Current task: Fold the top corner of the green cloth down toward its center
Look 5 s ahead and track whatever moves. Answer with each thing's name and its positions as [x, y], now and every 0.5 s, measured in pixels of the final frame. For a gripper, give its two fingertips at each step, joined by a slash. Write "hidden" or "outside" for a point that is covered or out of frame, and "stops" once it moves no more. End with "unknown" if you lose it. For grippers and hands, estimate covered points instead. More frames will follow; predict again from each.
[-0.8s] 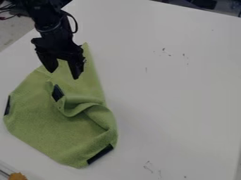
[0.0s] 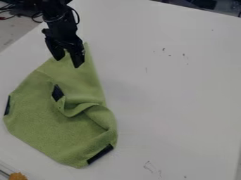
green cloth: [63, 112] [63, 112] [63, 112] [63, 112] [65, 107] [66, 105] [66, 105] [66, 107] [66, 110] stops
black robot gripper: [59, 60]/[77, 67] [65, 46]/[78, 53] [65, 46]/[77, 52] [68, 50]/[75, 53] [68, 48]/[72, 50] [69, 50]/[72, 51] [73, 53]/[77, 55] [76, 63]/[79, 64] [73, 82]/[78, 86] [68, 78]/[80, 90] [67, 68]/[84, 83]

